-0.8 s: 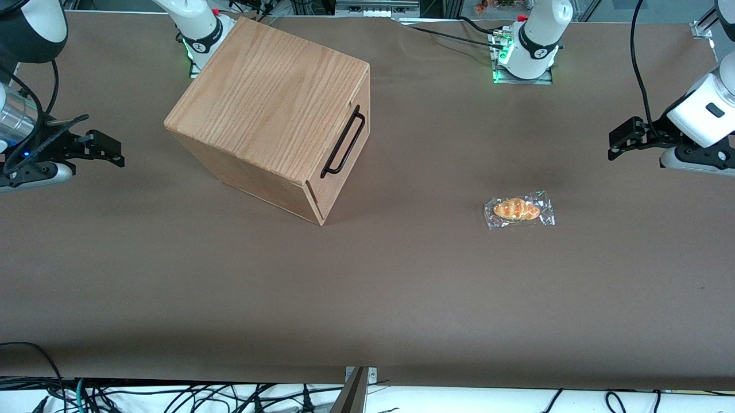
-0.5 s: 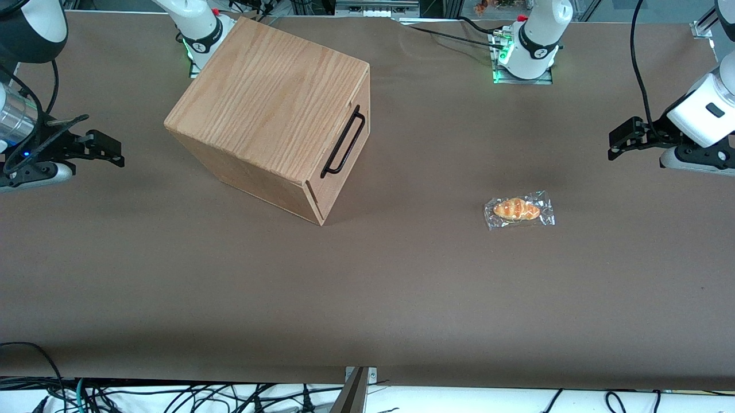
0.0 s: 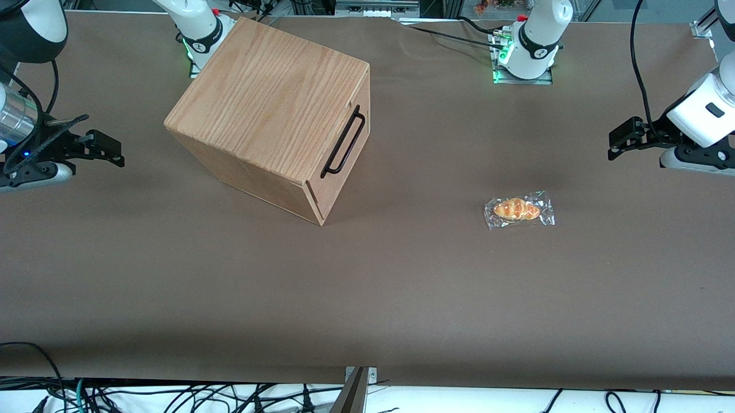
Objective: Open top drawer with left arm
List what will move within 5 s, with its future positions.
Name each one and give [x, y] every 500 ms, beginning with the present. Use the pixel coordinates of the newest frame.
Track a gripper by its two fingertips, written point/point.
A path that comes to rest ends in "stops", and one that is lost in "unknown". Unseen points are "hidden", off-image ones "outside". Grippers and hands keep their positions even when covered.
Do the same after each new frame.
wooden top drawer with black handle: [289, 116] [289, 116] [289, 116] [289, 116] [289, 116] [290, 116] [294, 118] [304, 122] [330, 134] [344, 141] [349, 143]
gripper: [611, 156]/[659, 162] [610, 156]/[658, 162] [610, 156]/[658, 162] [528, 165]/[566, 175] [420, 153]/[452, 167] [353, 142]/[386, 153] [348, 145]/[380, 156] [359, 157]/[391, 167] [389, 173]/[422, 181] [398, 177]/[432, 184] [403, 178]/[436, 185]

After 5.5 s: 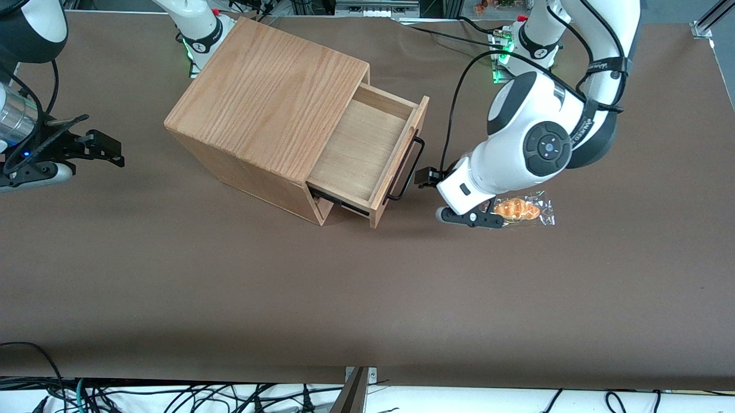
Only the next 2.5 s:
gripper: [421, 184]/[457, 189] [480, 198]/[515, 202] [537, 198]/[574, 203] [595, 173]/[639, 182] [616, 140]/[664, 149] [611, 142]/[658, 151]

